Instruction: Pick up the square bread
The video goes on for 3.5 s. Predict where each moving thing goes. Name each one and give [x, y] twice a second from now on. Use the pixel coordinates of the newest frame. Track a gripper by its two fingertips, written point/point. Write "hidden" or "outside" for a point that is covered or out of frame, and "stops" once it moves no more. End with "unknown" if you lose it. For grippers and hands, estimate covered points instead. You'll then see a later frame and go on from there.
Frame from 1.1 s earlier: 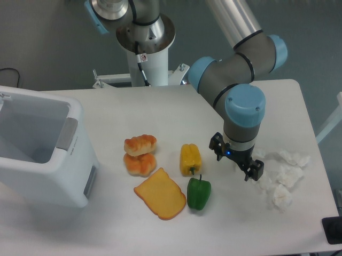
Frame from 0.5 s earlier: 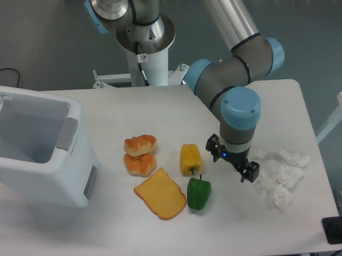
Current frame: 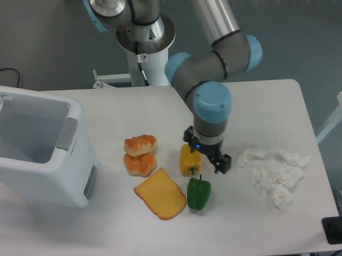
small golden square bread loaf: [140, 145] [140, 145] [140, 145] [140, 145] [140, 145] [143, 148] [161, 160] [179, 173]
gripper: [218, 170]/[195, 151] [169, 162]/[150, 142] [147, 149]/[130, 128] [144, 156]/[126, 136] [138, 157]/[122, 139] [135, 153]/[128, 145] [148, 164]/[139, 156] [174, 182]/[162, 173]

